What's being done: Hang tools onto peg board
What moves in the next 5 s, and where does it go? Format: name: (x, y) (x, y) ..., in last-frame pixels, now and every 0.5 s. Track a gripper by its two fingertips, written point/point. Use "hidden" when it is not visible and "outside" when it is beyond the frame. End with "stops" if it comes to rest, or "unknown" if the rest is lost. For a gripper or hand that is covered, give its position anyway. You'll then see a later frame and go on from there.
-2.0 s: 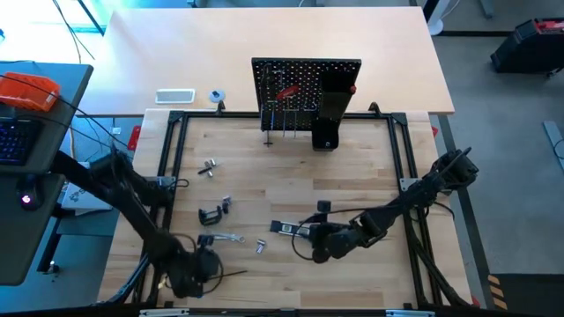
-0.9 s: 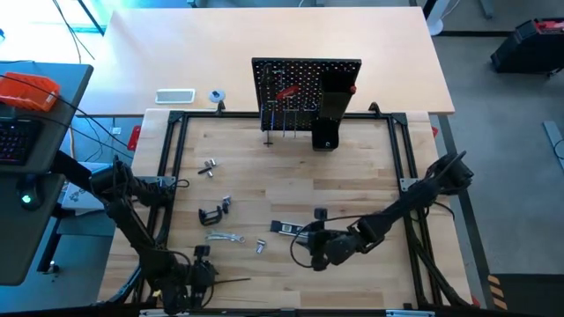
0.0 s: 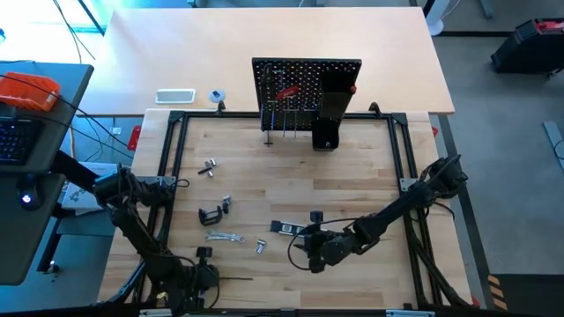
blue T-handle hex key: (223, 278) (252, 255) (269, 248) (272, 248) (273, 246) (274, 244) (273, 244) (272, 243) (271, 243) (272, 224) (274, 217)
black and silver spirit level: (301, 231) (301, 231) (301, 231) (301, 231) (301, 231) (301, 231) (303, 230) (305, 229) (307, 227) (312, 224) (313, 223)
robot's left gripper: (221, 271)/(220, 272) (247, 248)/(247, 248) (266, 244)/(266, 244) (269, 248)/(269, 248) (265, 247)/(264, 249) (268, 245)/(268, 246) (263, 236)/(263, 236) (260, 232)/(260, 233) (257, 232)/(257, 232) (256, 225)/(256, 225) (255, 227)/(255, 228)
robot's right gripper: (293, 244)/(293, 235) (291, 247)/(290, 238) (290, 254)/(290, 245) (285, 254)/(284, 245) (280, 260)/(280, 252) (275, 251)/(275, 243) (280, 249)/(280, 248) (282, 245)/(282, 245) (281, 236)/(281, 235) (282, 224)/(282, 224) (286, 216)/(286, 216)

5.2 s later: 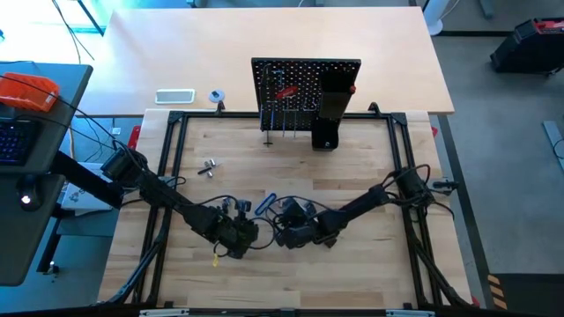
blue T-handle hex key: (275, 216) (287, 217) (289, 216) (288, 216) (288, 216) (288, 216) (288, 216) (285, 218) stops
robot's left gripper: (254, 226)/(254, 226) (255, 220)/(255, 220) (258, 221)/(258, 221) (259, 219)/(259, 220) (261, 220)/(261, 221) (275, 212)/(275, 218) (276, 205)/(276, 212) (272, 200)/(273, 206) (269, 205)/(269, 211) stops
robot's right gripper: (286, 217)/(286, 217) (294, 220)/(294, 220) (294, 218)/(294, 218) (291, 217)/(291, 217) (290, 225)/(292, 222) (294, 226)/(299, 220) (295, 228)/(298, 225) (295, 228)/(295, 228) (292, 227)/(292, 227) (291, 230)/(291, 229) (290, 232)/(293, 228)

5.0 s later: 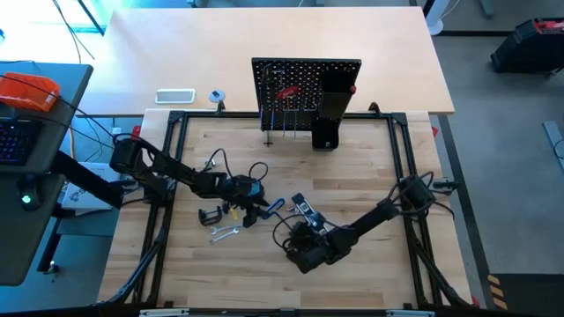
robot's right gripper: (290, 232)/(293, 227) (290, 230)/(290, 230) (286, 226)/(286, 226) (285, 226)/(285, 226) (295, 243)/(297, 239) (302, 250)/(304, 245) (297, 245)/(297, 245) (293, 238)/(293, 238) (293, 243)/(294, 241) (301, 259)/(303, 253) (302, 258)/(303, 255)

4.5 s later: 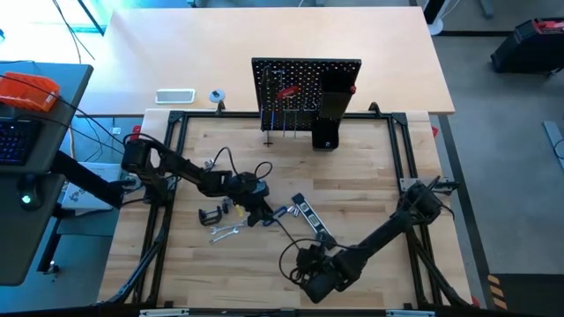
blue T-handle hex key: (284, 228) (283, 227) (282, 226) (281, 225) (281, 225) (284, 223) (284, 218) stops
robot's left gripper: (272, 213)/(273, 219) (266, 211)/(267, 218) (266, 212)/(267, 220) (268, 211)/(269, 220) (267, 214)/(268, 222) (272, 212)/(274, 218) (272, 218)/(274, 224) (270, 210)/(272, 217) (269, 188)/(271, 197) (273, 193)/(275, 203) (273, 194)/(275, 203)
robot's right gripper: (301, 259)/(303, 253) (302, 258)/(303, 255) (301, 253)/(301, 252) (298, 249)/(298, 249) (297, 248)/(297, 248) (297, 247)/(297, 247) (294, 243)/(294, 243) (294, 242)/(294, 242) (292, 239)/(294, 234) (287, 237)/(292, 229) (285, 240)/(289, 233)

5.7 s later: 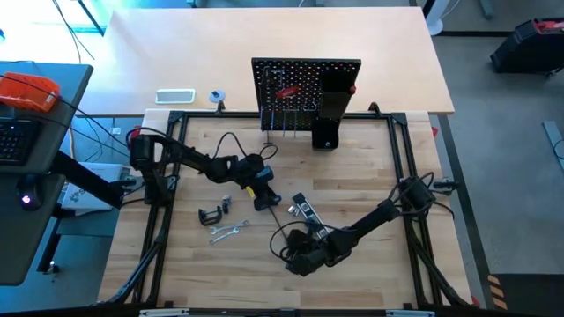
robot's left gripper: (272, 204)/(274, 212) (270, 212)/(270, 219) (268, 210)/(268, 217) (271, 208)/(271, 216) (270, 204)/(270, 211) (265, 204)/(266, 211) (264, 208)/(265, 215) (263, 207)/(263, 215) (263, 210)/(263, 219) (263, 211)/(263, 220) (265, 206)/(266, 215)
robot's right gripper: (288, 239)/(288, 239) (288, 237)/(288, 237) (287, 235)/(287, 235) (284, 239)/(287, 234) (286, 234)/(286, 234) (290, 231)/(290, 231) (288, 230)/(288, 230) (289, 234)/(289, 234) (299, 244)/(302, 237) (296, 244)/(296, 243) (295, 237)/(295, 237)

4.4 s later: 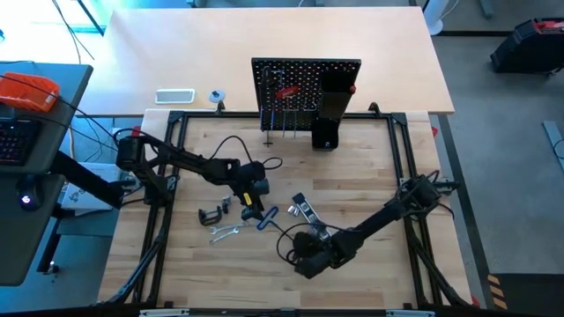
robot's left gripper: (263, 211)/(263, 220) (265, 209)/(265, 218) (270, 206)/(270, 216) (272, 214)/(267, 228) (281, 219)/(274, 232) (283, 227)/(277, 235) (282, 228)/(276, 236) (281, 231)/(280, 232) (284, 229)/(283, 229) (287, 224)/(287, 224) (268, 224)/(268, 224)
robot's right gripper: (296, 245)/(297, 243) (296, 236)/(296, 236) (295, 237)/(295, 237) (294, 245)/(295, 242) (294, 251)/(297, 244) (297, 250)/(298, 247) (295, 242)/(295, 242) (291, 241)/(291, 241) (300, 241)/(303, 236) (307, 245)/(313, 237) (303, 247)/(309, 239)

